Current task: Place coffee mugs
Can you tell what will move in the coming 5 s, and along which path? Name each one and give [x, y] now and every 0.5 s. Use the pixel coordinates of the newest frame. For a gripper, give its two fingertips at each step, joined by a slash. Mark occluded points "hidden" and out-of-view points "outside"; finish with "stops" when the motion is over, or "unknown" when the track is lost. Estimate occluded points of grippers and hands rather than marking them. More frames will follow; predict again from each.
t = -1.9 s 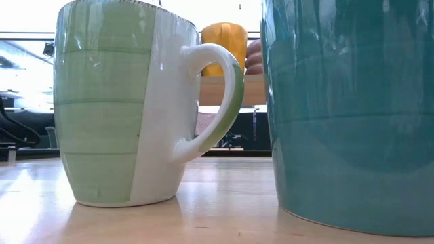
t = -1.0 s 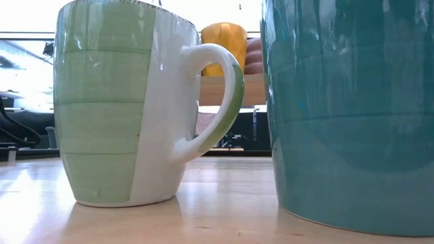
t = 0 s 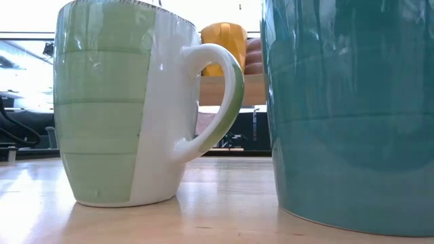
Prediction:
teal mug: [358, 108] [358, 108] [358, 108] [358, 108] [358, 108] [367, 105] [379, 101] [382, 100] [378, 102] stops
right gripper: outside outside outside outside outside outside outside outside [366, 37]/[353, 41] [361, 15]/[344, 27] [352, 31]/[341, 41]

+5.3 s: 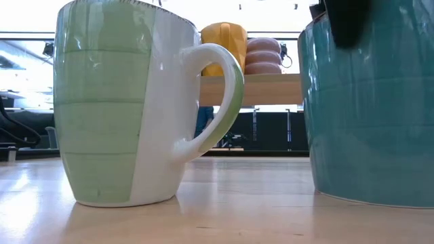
teal mug: [378, 102] [387, 102] [355, 29] [305, 3] [303, 13] [312, 30] [308, 39] [309, 44] [309, 48] [307, 52] [304, 54]
right gripper: [347, 47]/[340, 54] [416, 72]/[393, 71] outside outside outside [328, 15]/[322, 13] [323, 31]/[317, 28] [323, 38]/[317, 35] [324, 45]/[318, 42] [322, 47]/[315, 44] [320, 47]/[311, 44]

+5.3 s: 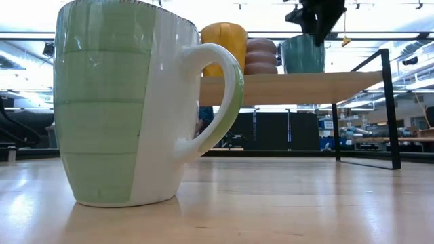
right gripper: [318, 47]/[309, 43] [307, 17]/[298, 20] [313, 39]/[309, 39] [310, 54]/[305, 54] [307, 54]/[303, 54] [309, 50]/[305, 50] [299, 17]/[294, 16] outside outside outside outside

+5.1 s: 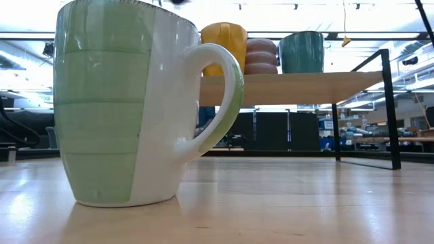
light green and white mug: [134, 100] [146, 100] [169, 84] [201, 57] [256, 32] [276, 32] [272, 40] [270, 43] stops
right gripper: outside [218, 73]/[202, 60] outside outside outside [282, 14]/[277, 12] [282, 19]/[277, 17] [282, 28]/[277, 25] [282, 37]/[277, 33] [287, 15]/[283, 12] outside

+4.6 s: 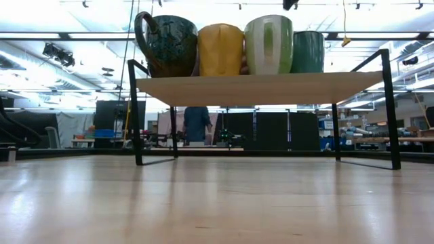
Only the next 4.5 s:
light blue faceted mug: hidden hidden hidden hidden hidden hidden hidden [105, 76] [77, 71] [57, 75]
left gripper: outside outside outside outside outside outside outside [97, 63]/[118, 60] [75, 56]/[98, 55] [60, 58]/[84, 58]

